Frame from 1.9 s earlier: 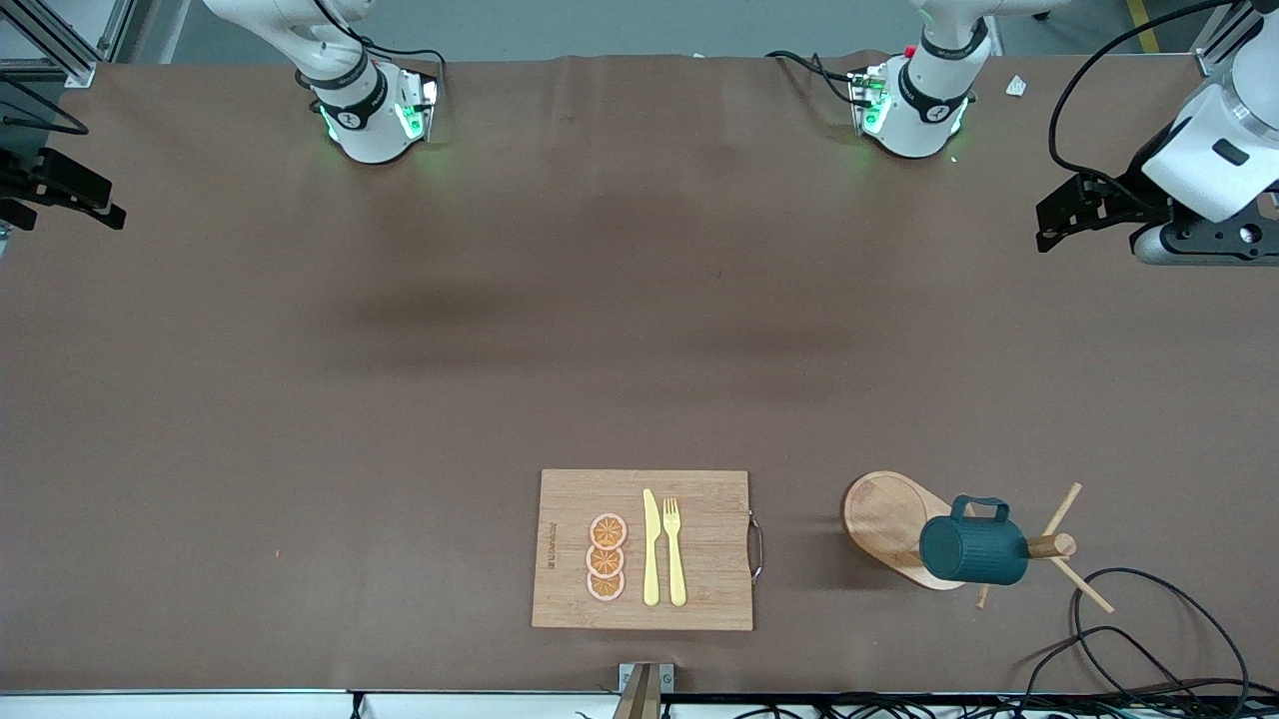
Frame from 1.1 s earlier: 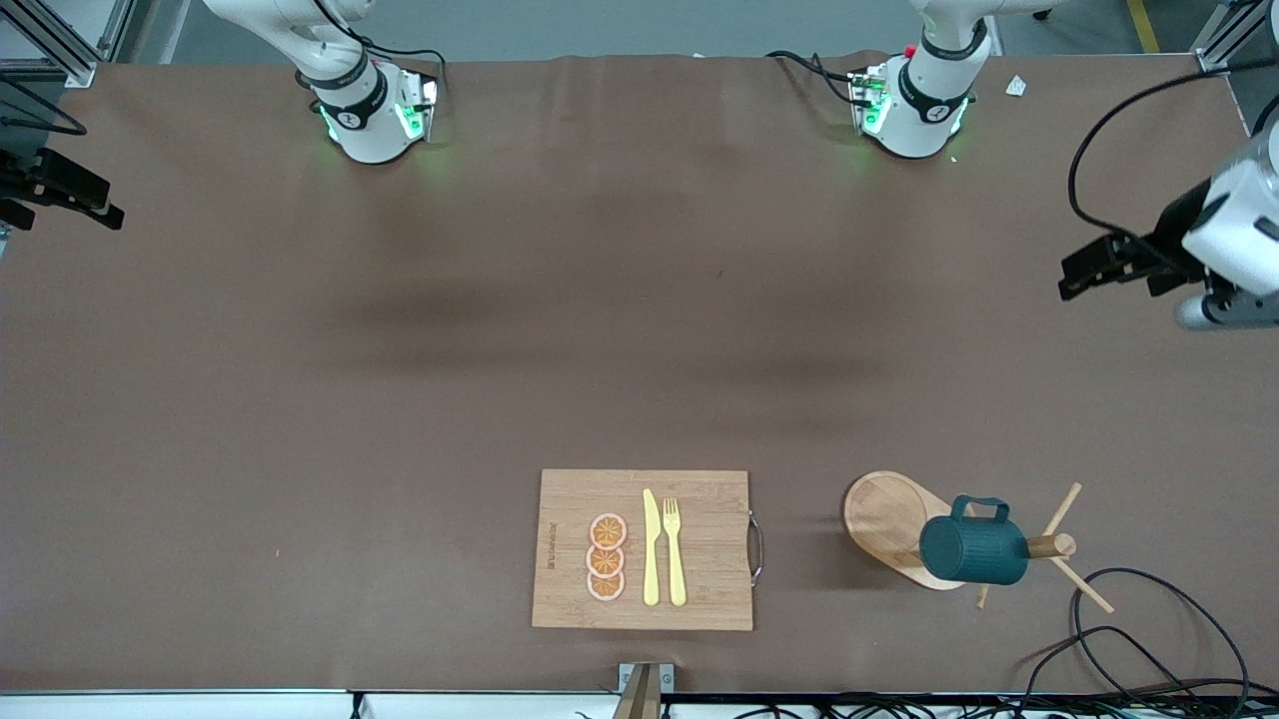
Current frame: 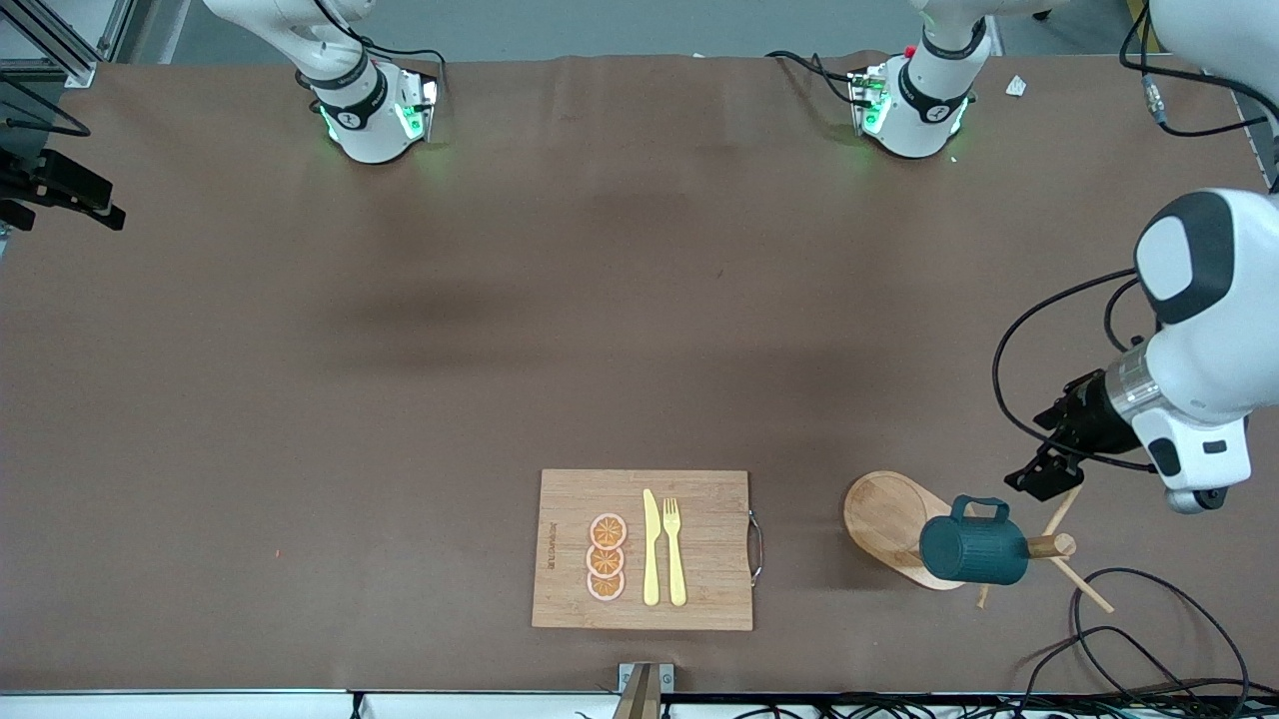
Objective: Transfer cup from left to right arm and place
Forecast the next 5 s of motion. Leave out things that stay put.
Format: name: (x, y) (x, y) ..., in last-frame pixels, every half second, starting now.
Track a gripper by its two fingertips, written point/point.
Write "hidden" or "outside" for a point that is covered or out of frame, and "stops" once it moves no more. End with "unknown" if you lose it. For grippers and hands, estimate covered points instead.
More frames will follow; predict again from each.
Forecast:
robot's left gripper: (1012, 485)/(1037, 428) (1001, 524)/(1005, 460) (1014, 550)/(996, 481) (1037, 584)/(1007, 514) (1026, 597)/(996, 527) (1016, 597)/(988, 528) (995, 594)/(971, 526) (986, 592)/(964, 525) (977, 590)/(958, 526) stops

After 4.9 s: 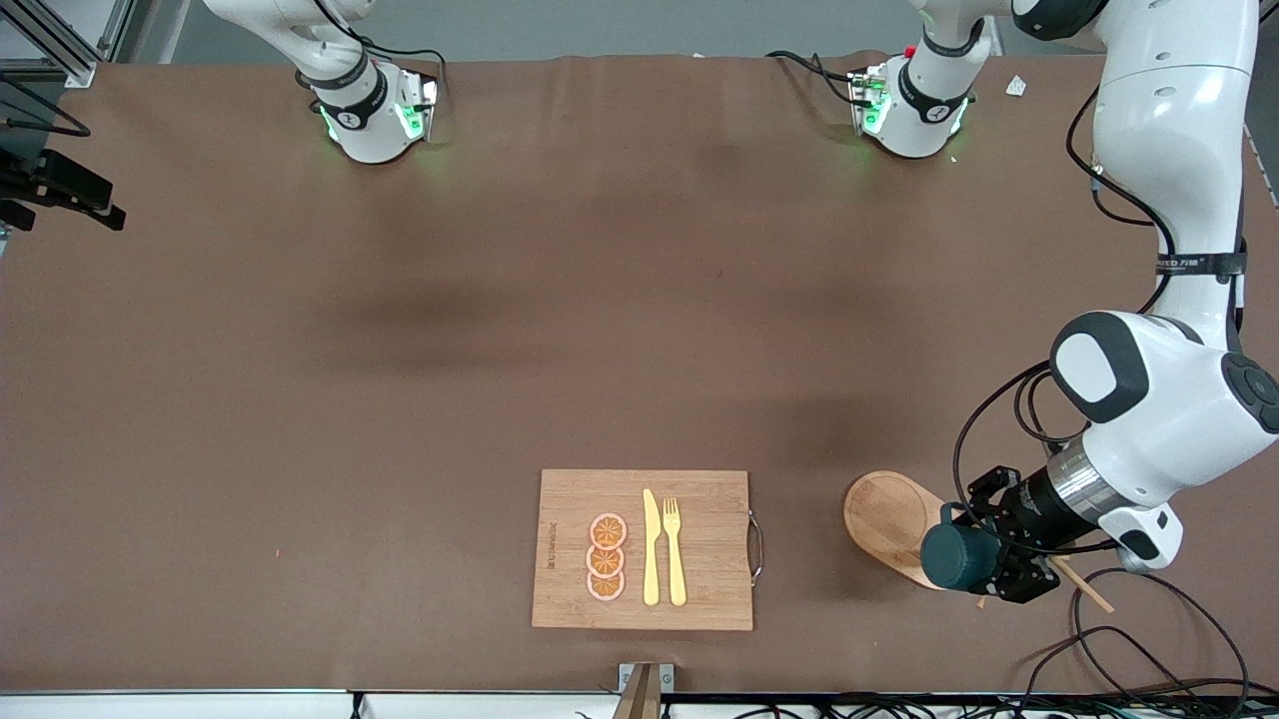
dark teal mug: (967, 551) (958, 555) (924, 540) (821, 503) (708, 449) (623, 393) (588, 374) (576, 378) (570, 378) (574, 385) (581, 386)
robot's left gripper: (974, 590)/(957, 531) (969, 592)/(952, 532) (938, 578)/(922, 516) (821, 541)/(818, 482) (672, 464)/(693, 418) (580, 395)/(621, 369) (554, 366)/(603, 357) (547, 373)/(595, 371) (548, 378)/(595, 378) (560, 391)/(605, 392) (558, 387)/(604, 390)
robot's right gripper: (35, 223)/(119, 222) (35, 223)/(119, 222) (35, 223)/(119, 222) (35, 223)/(119, 222) (34, 224)/(119, 223) (34, 223)/(119, 223) (34, 223)/(119, 223) (33, 223)/(117, 223) (52, 241)/(133, 241) (89, 291)/(165, 291) (138, 337)/(208, 336)

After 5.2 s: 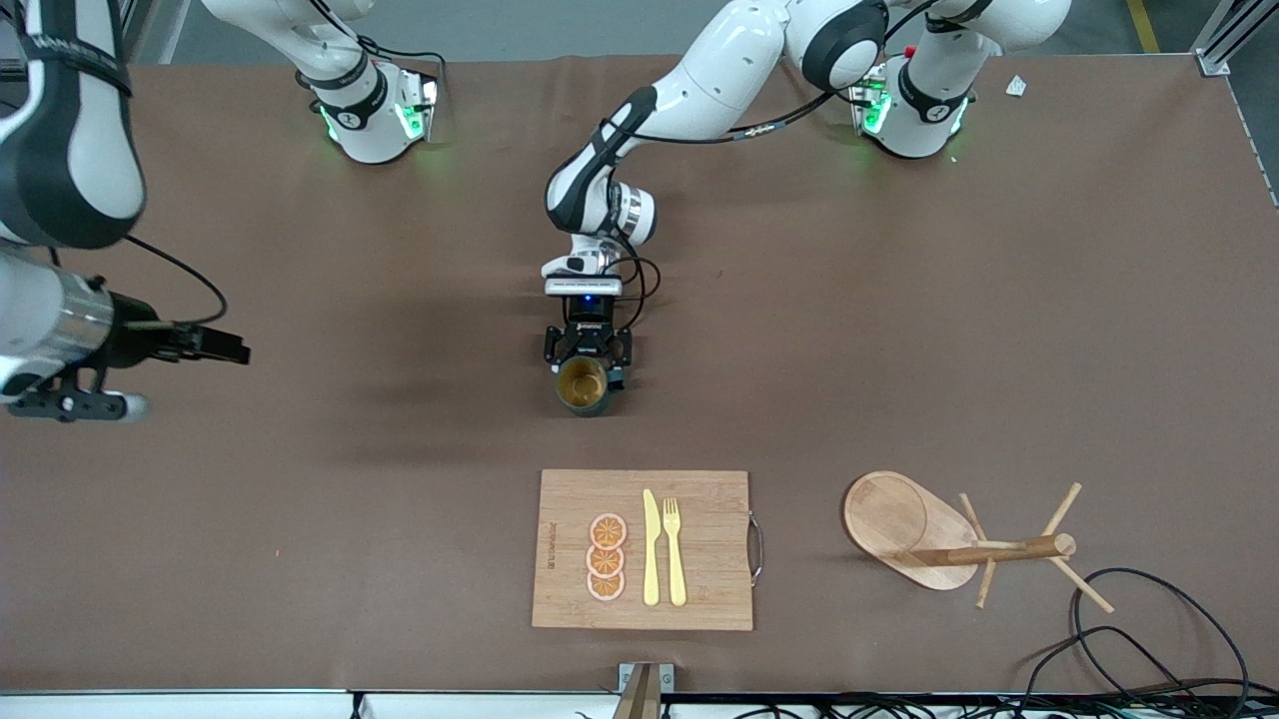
dark teal mug: (583, 385) (582, 383) (582, 383) (582, 383) (582, 383) (582, 383) (582, 383) (570, 384) (550, 385) (530, 385) (410, 392)
robot's left gripper: (563, 388)/(608, 390) (556, 377)/(607, 378) (549, 351)/(601, 350) (555, 304)/(606, 293) (580, 234)/(631, 221) (644, 211)/(692, 187) (709, 206)/(759, 171) (772, 216)/(830, 175) (843, 205)/(916, 163) (910, 244)/(990, 208) (996, 263)/(1080, 244)
robot's right gripper: (180, 355)/(245, 357) (292, 368)/(352, 386) (373, 371)/(426, 400) (438, 364)/(483, 401) (486, 358)/(526, 398) (538, 345)/(570, 388) (553, 348)/(572, 391) (575, 351)/(582, 368) (570, 361)/(572, 363) (506, 378)/(508, 378) (373, 399)/(376, 398)

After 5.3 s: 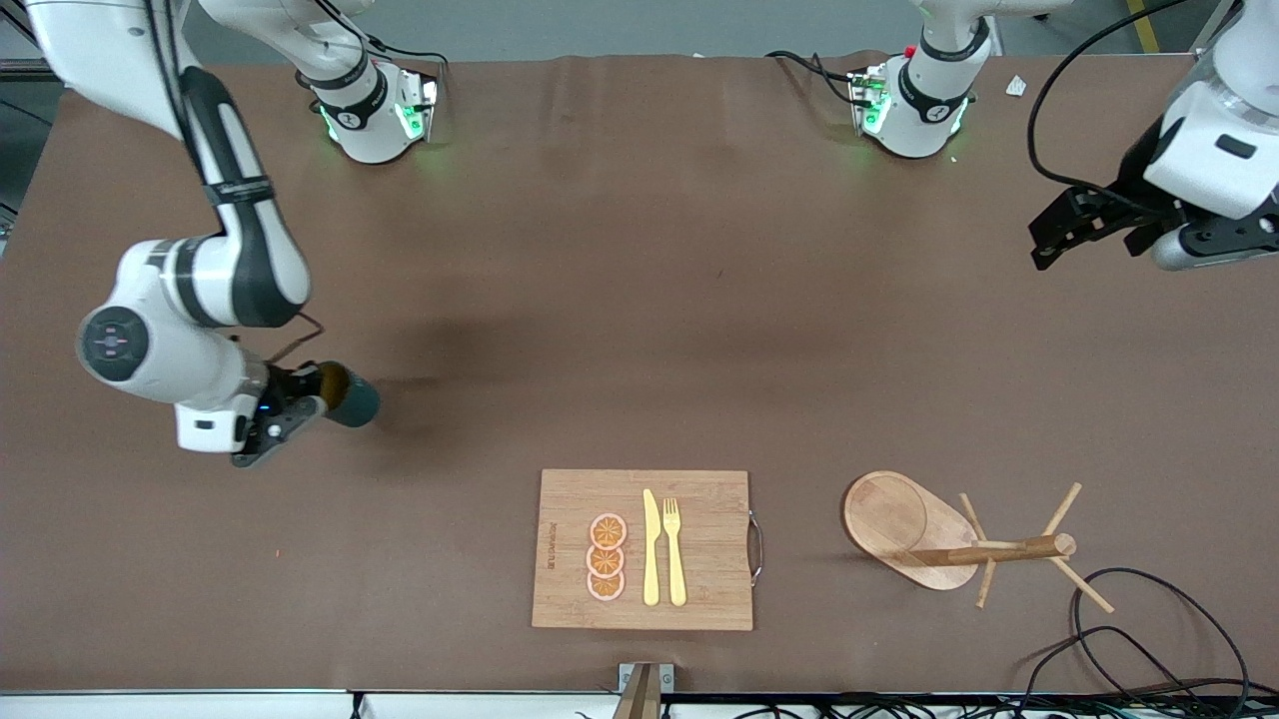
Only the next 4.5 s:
dark teal mug: (344, 395) (282, 387) stops
robot's left gripper: (1040, 263)/(1126, 251) (1066, 259)/(1155, 253) (1066, 224)/(1156, 221) stops
robot's right gripper: (306, 409)/(308, 407) (251, 406)/(252, 403) (253, 397)/(255, 395) (250, 403)/(257, 388) (198, 406)/(237, 359) (128, 381)/(192, 346) (80, 359)/(150, 325) (80, 321)/(154, 304) (85, 261)/(165, 254) (65, 205)/(146, 204)

